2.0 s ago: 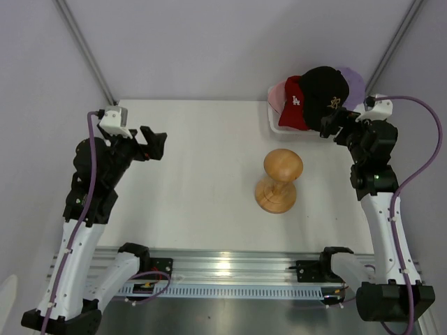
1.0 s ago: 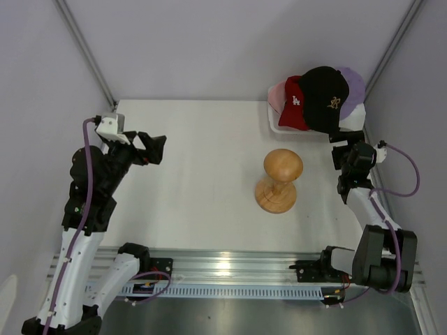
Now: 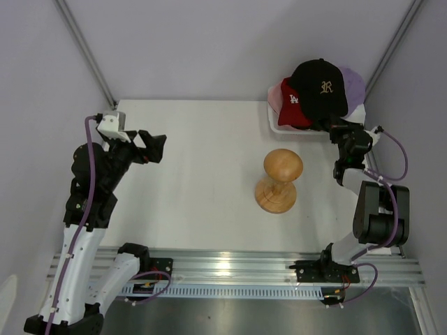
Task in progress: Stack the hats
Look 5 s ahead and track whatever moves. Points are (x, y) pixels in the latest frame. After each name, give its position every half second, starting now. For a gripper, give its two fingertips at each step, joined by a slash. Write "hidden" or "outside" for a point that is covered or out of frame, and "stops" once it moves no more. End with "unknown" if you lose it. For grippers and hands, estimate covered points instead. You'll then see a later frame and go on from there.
black cap: (318, 89) (321, 67) (291, 72) (264, 134) (271, 162) (279, 164) (293, 171) (286, 167) stops
wooden hat stand: (279, 181) (279, 181) (279, 181) (279, 181) (279, 181) (278, 175) (281, 170) stops
robot's left gripper: (137, 131)/(164, 135) (138, 131)/(165, 136) (138, 132)/(165, 137) (140, 133)/(166, 137) (139, 133)/(165, 138) (139, 133)/(165, 138) (139, 133)/(165, 138) (139, 133)/(165, 138) (158, 134)/(181, 143) (220, 140)/(236, 147) (250, 113)/(264, 115)
robot's right gripper: (331, 115)/(331, 115) (337, 87)/(337, 87) (319, 85)/(319, 85) (299, 148)/(299, 148) (303, 182)/(303, 182) (309, 192)/(309, 192) (311, 204)/(311, 204) (314, 191)/(321, 208) (330, 125)/(340, 139) (314, 96)/(323, 107) (311, 97)/(320, 107)

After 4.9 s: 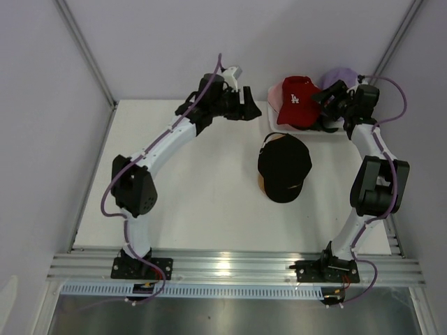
red cap: (300, 103) (300, 103) (301, 103) (301, 103) (300, 96) (299, 59) (270, 63) (262, 87) (255, 100) (248, 103) (250, 101)
robot's left gripper: (246, 113)/(261, 114) (261, 132)/(273, 136) (262, 139)/(268, 141) (259, 141)/(261, 141) (256, 155)/(258, 155) (248, 151)/(264, 152) (214, 105)/(233, 105) (212, 84)/(230, 96) (243, 94)/(248, 102) (246, 91)/(246, 91) (241, 85)/(241, 85)
robot's right gripper: (311, 97)/(320, 107) (310, 99)/(320, 109) (311, 105)/(321, 116) (303, 112)/(312, 122) (306, 104)/(306, 104) (305, 63)/(305, 63) (285, 67)/(285, 67) (278, 97)/(278, 97) (270, 105)/(270, 105) (270, 103)/(270, 104) (268, 110)/(276, 114)

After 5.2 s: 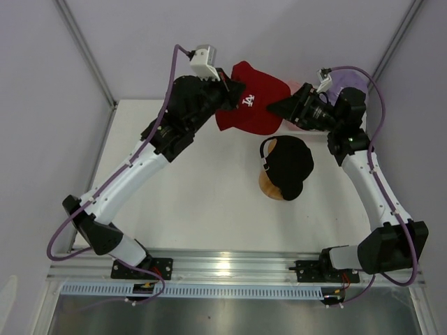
red cap: (253, 100) (269, 113) (304, 133) (298, 141) (293, 153) (296, 153) (294, 167) (292, 168) (288, 167) stops
robot's left gripper: (245, 84)/(245, 84) (230, 89)/(256, 91) (171, 86)/(194, 80) (202, 106)/(221, 102) (228, 116)/(244, 118) (231, 125)/(247, 128) (230, 126)/(246, 130) (228, 133)/(244, 136) (231, 151)/(247, 153) (248, 143)/(263, 145) (244, 149)/(260, 152)
robot's right gripper: (267, 107)/(273, 110) (295, 117)/(295, 117) (324, 148)/(324, 148) (318, 156)/(318, 156) (318, 162)/(318, 162) (320, 163)/(320, 163) (319, 188)/(319, 189) (320, 193)/(319, 204) (313, 184)/(316, 193) (312, 182)/(315, 190) (311, 179)/(315, 188)

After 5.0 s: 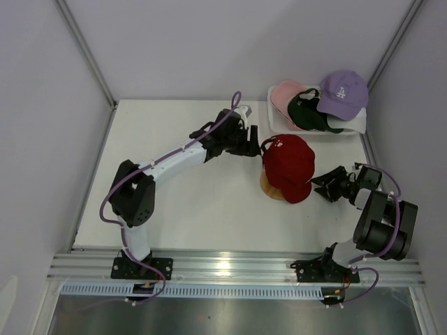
red cap: (288, 166) (288, 166) (287, 166) (287, 165) (286, 162) (283, 157) (272, 156) (261, 156) stops
wooden hat stand: (281, 170) (281, 170) (281, 170) (280, 169) (278, 167) (273, 165) (263, 164) (254, 163) (253, 163) (251, 162) (248, 161)
robot's left gripper: (244, 149)/(260, 151) (241, 134)/(258, 136) (251, 145)/(266, 148) (251, 152)/(263, 154) (249, 162)/(260, 164) (242, 172)/(252, 173) (236, 172)/(246, 173) (225, 167)/(236, 168) (220, 163)/(231, 163) (220, 161)/(230, 161) (217, 161)/(228, 161)
robot's right gripper: (311, 180)/(315, 188) (310, 180)/(315, 189) (310, 180)/(315, 190) (313, 173)/(319, 184) (313, 168)/(320, 180) (311, 161)/(319, 173) (300, 148)/(305, 156) (297, 155)/(297, 155) (292, 152)/(298, 162) (290, 160)/(290, 160) (294, 153)/(294, 153)

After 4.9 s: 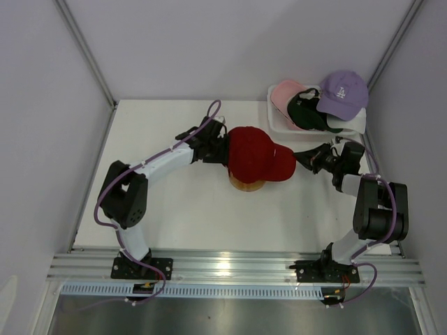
dark green cap: (312, 112) (312, 112) (312, 112) (312, 112) (312, 112) (312, 112) (312, 112) (312, 108) (311, 58) (308, 75) (307, 100)
robot's left gripper: (218, 161)/(228, 161) (215, 164)/(226, 164) (212, 156)/(226, 156) (198, 144)/(220, 142) (183, 125)/(205, 124) (182, 133)/(204, 134) (184, 135)/(205, 135) (184, 136)/(205, 136) (179, 136)/(200, 137) (179, 140)/(199, 142) (181, 142)/(201, 143)
robot's right gripper: (293, 155)/(293, 155) (293, 142)/(293, 142) (290, 153)/(294, 158) (305, 118)/(319, 128) (335, 89)/(352, 100) (295, 112)/(313, 112) (314, 126)/(330, 122) (320, 119)/(320, 119) (327, 63)/(327, 63) (315, 86)/(315, 86) (325, 105)/(327, 112)

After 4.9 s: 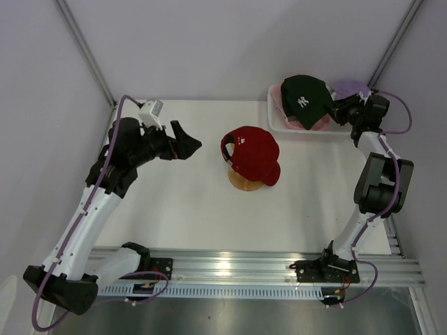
dark green cap: (306, 100) (310, 102) (312, 103) (312, 103) (312, 103) (317, 102) (326, 60) (288, 73) (250, 86) (238, 93) (235, 86)
robot's left gripper: (180, 142)/(200, 143) (184, 142)/(203, 142) (182, 143)/(202, 142) (185, 145)/(205, 144) (186, 139)/(206, 138) (185, 135)/(206, 134) (185, 134)/(205, 133) (183, 107)/(203, 103) (186, 97)/(200, 87) (198, 98)/(209, 89) (206, 101)/(213, 92)
robot's right gripper: (324, 104)/(325, 107) (317, 114)/(326, 124) (314, 121)/(319, 126) (322, 115)/(331, 123) (322, 121)/(330, 129) (319, 121)/(319, 121) (331, 80)/(331, 80) (291, 84)/(291, 84) (276, 102)/(276, 102) (263, 111)/(263, 111) (262, 104)/(262, 104)

